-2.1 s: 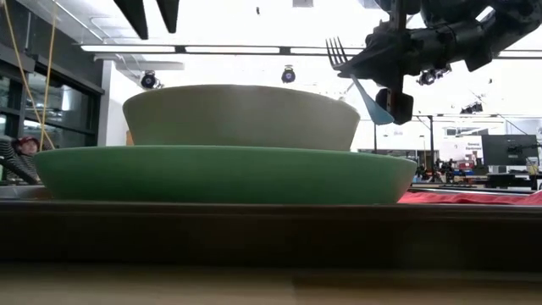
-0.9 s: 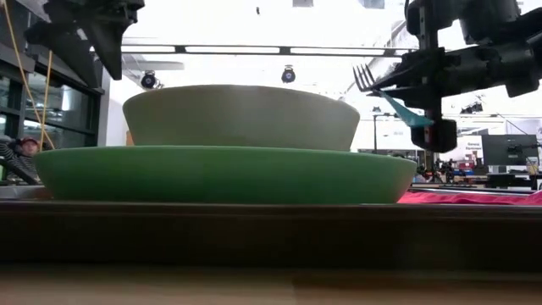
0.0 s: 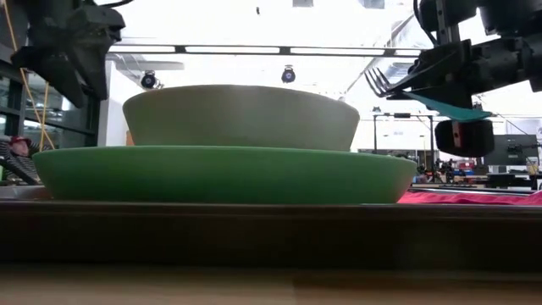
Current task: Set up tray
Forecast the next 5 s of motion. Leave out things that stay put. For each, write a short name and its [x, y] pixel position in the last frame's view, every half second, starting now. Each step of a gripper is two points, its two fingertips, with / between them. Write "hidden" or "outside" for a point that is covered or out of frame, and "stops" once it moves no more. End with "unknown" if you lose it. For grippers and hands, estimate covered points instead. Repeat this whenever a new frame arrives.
fork with teal handle: [425, 99] [430, 96] [429, 96] [428, 95] [429, 101] [433, 114] [437, 125] [444, 131] [443, 133] [428, 150] [426, 169]
robot's left gripper: [86, 109]/[109, 99] [76, 108]/[97, 99] [85, 104]/[105, 95] [107, 108]/[121, 100] [106, 121]/[115, 110] [104, 122]/[112, 110] stops
robot's right gripper: [387, 93]/[387, 93] [390, 91]/[390, 91] [389, 91]/[389, 91] [389, 89]/[389, 89] [389, 92]/[389, 92] [389, 110]/[389, 110] [389, 131]/[389, 131] [395, 133]/[395, 133] [390, 137]/[390, 137] [389, 141]/[389, 142] [402, 154]/[402, 154]

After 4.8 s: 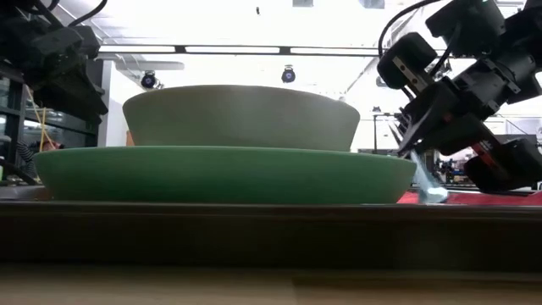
fork with teal handle: [418, 166] [430, 171] [431, 171] [433, 172] [437, 172] [436, 183] [436, 195] [435, 206] stops
robot's right gripper: [399, 153]/[399, 153] [403, 157]/[403, 157] [401, 156]/[401, 156] [401, 156]/[401, 156] [406, 155]/[406, 155] [405, 150]/[411, 158] [403, 153]/[413, 167] [403, 156]/[414, 169] [410, 155]/[421, 169] [408, 122]/[418, 136] [411, 75]/[419, 89]

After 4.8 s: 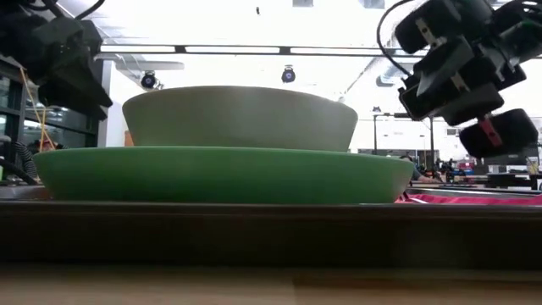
robot's right gripper: [419, 97]/[428, 111] [393, 72]/[398, 86] [381, 80]/[387, 93] [376, 85]/[381, 97] [385, 104]/[391, 115] [388, 105]/[396, 115] [408, 129]/[418, 139] [414, 153]/[425, 161] [407, 169]/[419, 176] [399, 180]/[411, 187] [400, 187]/[412, 194]

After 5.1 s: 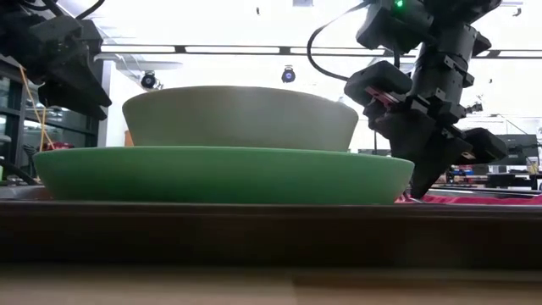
fork with teal handle: [435, 206] [435, 206] [435, 206] [435, 206] [435, 206] [435, 206] [427, 207] [419, 208] [415, 208] [412, 208] [408, 208]
green plate: [224, 175] [224, 175] [224, 175] [224, 175] [224, 175] [224, 175] [211, 175] [203, 175] stops
beige bowl: [240, 126] [240, 126] [240, 126] [240, 126] [240, 126] [240, 126] [231, 125] [225, 125] stops
robot's right gripper: [399, 187]/[410, 194] [404, 188]/[415, 194] [398, 187]/[409, 193] [401, 187]/[413, 193] [402, 189]/[414, 195] [398, 187]/[410, 193] [394, 202]/[407, 209] [391, 199]/[403, 206] [380, 193]/[392, 200] stops

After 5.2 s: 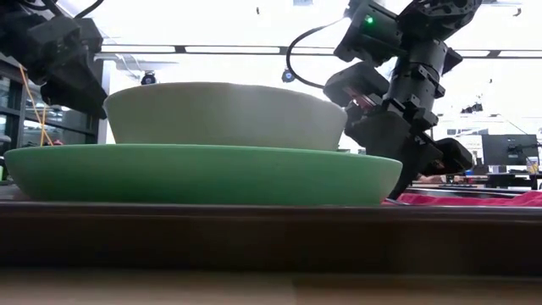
robot's left gripper: [109, 117]/[112, 104] [110, 116]/[114, 102] [109, 117]/[112, 102] [105, 119]/[105, 102] [105, 106]/[102, 82] [108, 76]/[106, 45] [57, 87]/[47, 71] [14, 84]/outside outside outside outside
robot's right gripper: [374, 189]/[384, 197] [373, 185]/[383, 192] [368, 156]/[377, 163] [381, 119]/[389, 124] [388, 114]/[396, 117] [395, 95]/[403, 98] [407, 82]/[414, 83] [430, 98]/[436, 98] [440, 111]/[447, 113] [445, 108]/[450, 111] [446, 110]/[451, 112]

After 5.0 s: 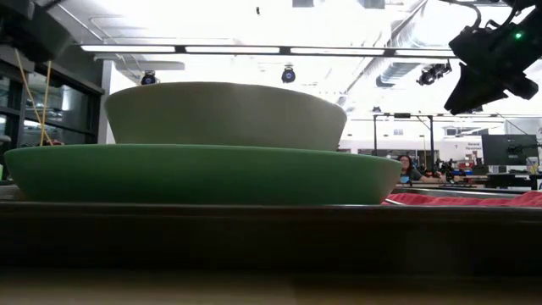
robot's right gripper: [446, 110]/[451, 112] [446, 110]/[451, 112] [446, 110]/[451, 112] [446, 110]/[451, 112] [446, 110]/[451, 112] [447, 111]/[451, 113] [443, 109]/[447, 111] [445, 110]/[449, 113] [439, 105]/[442, 108] stops

